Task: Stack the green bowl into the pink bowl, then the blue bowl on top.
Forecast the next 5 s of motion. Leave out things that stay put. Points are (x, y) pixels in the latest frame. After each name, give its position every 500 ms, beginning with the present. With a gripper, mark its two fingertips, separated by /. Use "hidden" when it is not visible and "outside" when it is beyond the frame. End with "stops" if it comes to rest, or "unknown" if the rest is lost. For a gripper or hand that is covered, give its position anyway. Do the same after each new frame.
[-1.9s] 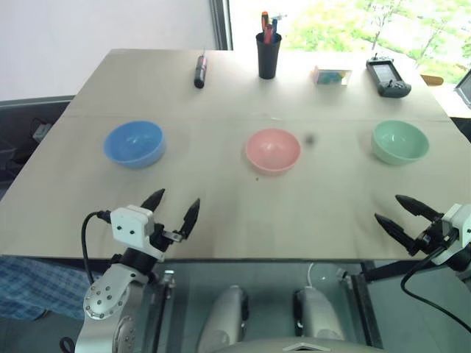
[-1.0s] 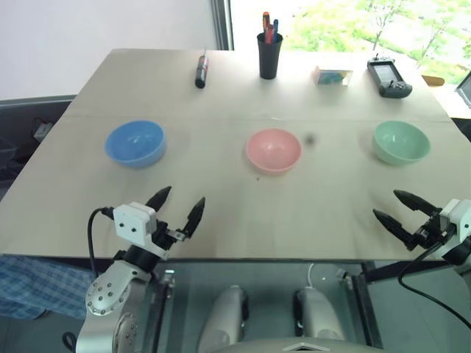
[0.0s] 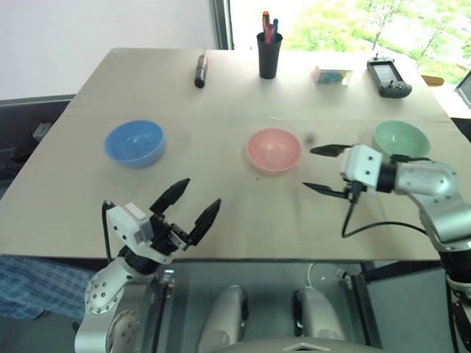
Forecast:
pink bowl: (273, 152) (273, 152) (273, 152) (273, 156) (276, 173) (278, 177) stops
green bowl: (400, 143) (400, 143) (400, 143) (400, 143) (400, 143) (400, 143) (400, 143) (401, 141) (382, 136) (326, 136) (289, 158)
left gripper: (190, 178)/(221, 198) (187, 181)/(219, 200) (185, 182)/(218, 202) (189, 179)/(222, 200) (192, 178)/(225, 199) (195, 179)/(227, 201) (217, 165)/(247, 190) (228, 165)/(256, 194) (230, 167)/(258, 198) (227, 170)/(254, 201) (226, 172)/(252, 203)
right gripper: (309, 151)/(302, 183) (287, 157)/(285, 186) (269, 166)/(269, 185) (268, 179)/(268, 188) (267, 190)/(271, 210) (280, 179)/(284, 218) (380, 126)/(362, 153) (382, 141)/(375, 156) (366, 147)/(361, 156) (323, 157)/(314, 169) (288, 160)/(284, 187)

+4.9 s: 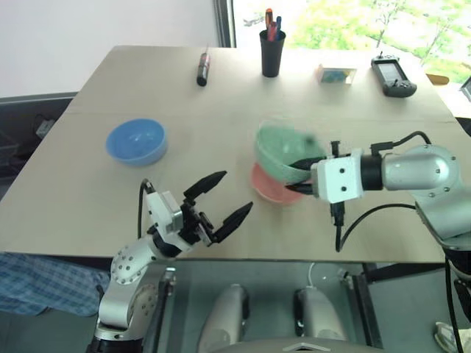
green bowl: (291, 154) (283, 177) (284, 177) (285, 176) (285, 176) (285, 176) (285, 176) (285, 176) (285, 176) (285, 175) (284, 172)
blue bowl: (135, 143) (135, 143) (135, 143) (135, 143) (135, 143) (135, 143) (137, 142) (200, 132) (246, 133) (267, 151) (280, 165)
left gripper: (227, 171)/(252, 202) (224, 175)/(251, 205) (168, 164)/(202, 188) (106, 155)/(146, 174) (132, 152)/(164, 176) (144, 147)/(168, 166) (156, 154)/(166, 161) (211, 151)/(221, 159) (251, 155)/(259, 164) (269, 153)/(274, 177) (256, 139)/(266, 178)
right gripper: (288, 165)/(284, 187) (286, 140)/(283, 185) (313, 139)/(309, 185) (334, 135)/(328, 182) (324, 138)/(320, 186) (325, 139)/(319, 187) (326, 139)/(319, 187) (340, 140)/(332, 185) (356, 143)/(345, 185) (368, 149)/(355, 188) (370, 155)/(357, 193)

